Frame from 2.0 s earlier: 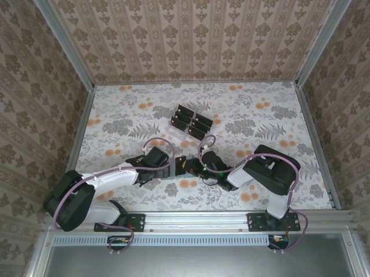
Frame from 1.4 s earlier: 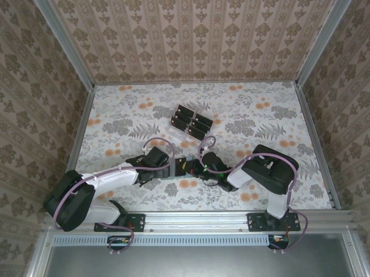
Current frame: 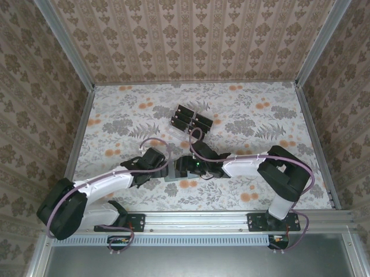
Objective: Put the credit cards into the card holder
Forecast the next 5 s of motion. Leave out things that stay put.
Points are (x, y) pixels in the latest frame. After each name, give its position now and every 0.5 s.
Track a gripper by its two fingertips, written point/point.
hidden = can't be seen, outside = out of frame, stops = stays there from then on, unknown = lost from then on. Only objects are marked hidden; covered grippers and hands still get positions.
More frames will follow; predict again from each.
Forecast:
black credit card: (181, 168) (182, 168) (180, 168) (175, 169) (174, 170) (174, 170) (173, 169) stops
robot's right gripper: (178, 165)/(188, 168) (183, 165)/(187, 165) (183, 166)/(184, 166) (176, 168)/(176, 168) (174, 161)/(176, 161) (180, 165)/(181, 165) (181, 167)/(181, 167) (179, 166)/(180, 166) (175, 166)/(176, 166) (178, 159)/(186, 158) (180, 163)/(188, 161)

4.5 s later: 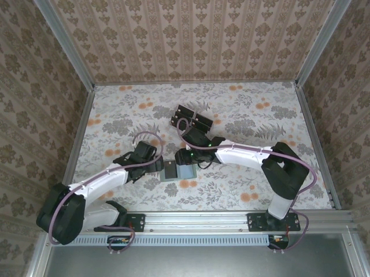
robot's left gripper: (138, 164)/(158, 161) (141, 163)/(161, 161) (142, 163)/(162, 162) (143, 163)/(163, 162) (143, 163)/(163, 161) (144, 163)/(164, 162) (145, 164)/(165, 163) (154, 167)/(173, 169) (159, 169)/(178, 172) stops

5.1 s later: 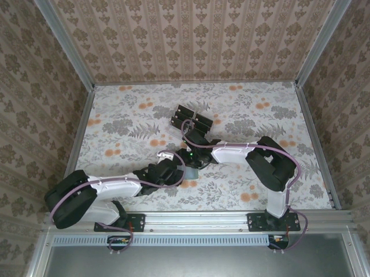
robot's left gripper: (160, 168)/(179, 172) (159, 168)/(179, 172) (159, 168)/(179, 172) (158, 165)/(178, 169) (148, 162)/(169, 164) (142, 164)/(163, 164) (138, 159)/(159, 156) (139, 156)/(159, 153) stops
robot's right gripper: (175, 162)/(185, 164) (179, 160)/(188, 162) (180, 163)/(190, 165) (175, 160)/(185, 162) (163, 159)/(172, 160) (158, 159)/(168, 160) (176, 126)/(187, 125) (190, 127)/(198, 122) (196, 131)/(202, 127) (195, 132)/(199, 129) (195, 131)/(198, 128)

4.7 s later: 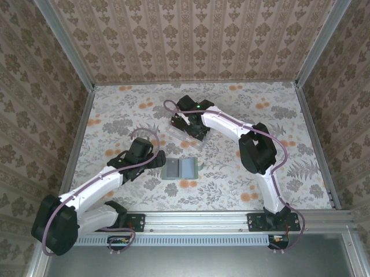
black credit card: (196, 133) (196, 133) (194, 132) (189, 132) (182, 142) (180, 163) (184, 166) (186, 166) (186, 166) (186, 166) (182, 164)
robot's left gripper: (141, 158)/(160, 156) (141, 158)/(161, 156) (141, 158)/(161, 156) (141, 158)/(161, 156) (141, 158)/(160, 155) (140, 158)/(160, 156) (141, 159)/(161, 158) (149, 160)/(169, 161) (151, 163)/(171, 165) (149, 163)/(168, 166) (147, 164)/(167, 165)
robot's right gripper: (195, 133)/(199, 130) (195, 131)/(198, 129) (196, 130)/(196, 129) (192, 127)/(193, 127) (186, 143)/(186, 143) (183, 160)/(184, 160) (187, 163)/(188, 163) (190, 163)/(190, 163) (190, 163)/(190, 164) (190, 163)/(190, 164) (186, 161)/(186, 161)

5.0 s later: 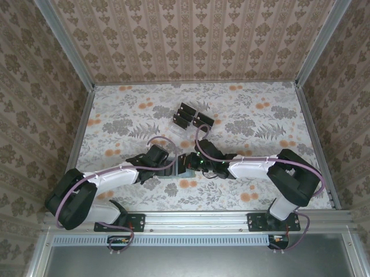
black credit card: (182, 164) (180, 162) (180, 160) (180, 161) (180, 162) (180, 163) (179, 165) (179, 166) (178, 167) (175, 167) (171, 166)
robot's left gripper: (147, 164)/(167, 165) (147, 164)/(167, 166) (147, 164)/(167, 165) (147, 164)/(167, 165) (147, 164)/(166, 165) (146, 164)/(166, 165) (146, 164)/(166, 165) (146, 164)/(166, 165) (146, 164)/(166, 165) (146, 164)/(166, 165) (139, 163)/(159, 162)
robot's right gripper: (186, 161)/(186, 161) (184, 159)/(184, 159) (185, 159)/(185, 159) (185, 159)/(185, 159) (185, 160)/(185, 160) (185, 162)/(185, 162) (183, 164)/(183, 164) (184, 166)/(184, 166) (184, 167)/(184, 167) (180, 166)/(180, 167) (175, 165)/(176, 165)

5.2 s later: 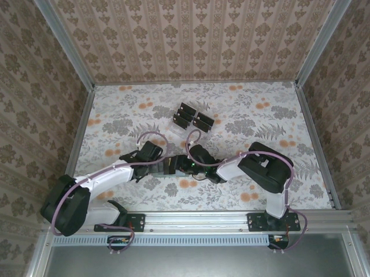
black credit card: (163, 166) (169, 167) (175, 167) (175, 167) (175, 167) hidden hidden hidden hidden hidden hidden
black credit card: (169, 166) (174, 166) (179, 167) (179, 166) (176, 166) (172, 167) (171, 166) stops
green card holder with clear sleeves: (171, 166) (176, 167) (182, 167) (182, 167) (182, 167) (179, 166) (178, 166) stops
robot's right gripper: (170, 162)/(176, 164) (179, 162)/(186, 164) (184, 158)/(185, 158) (187, 163)/(188, 163) (183, 164)/(183, 164) (179, 165)/(180, 165) (177, 163)/(179, 163) (177, 162)/(177, 162) (178, 165)/(178, 165) (176, 165)/(176, 165) (173, 155)/(178, 154)

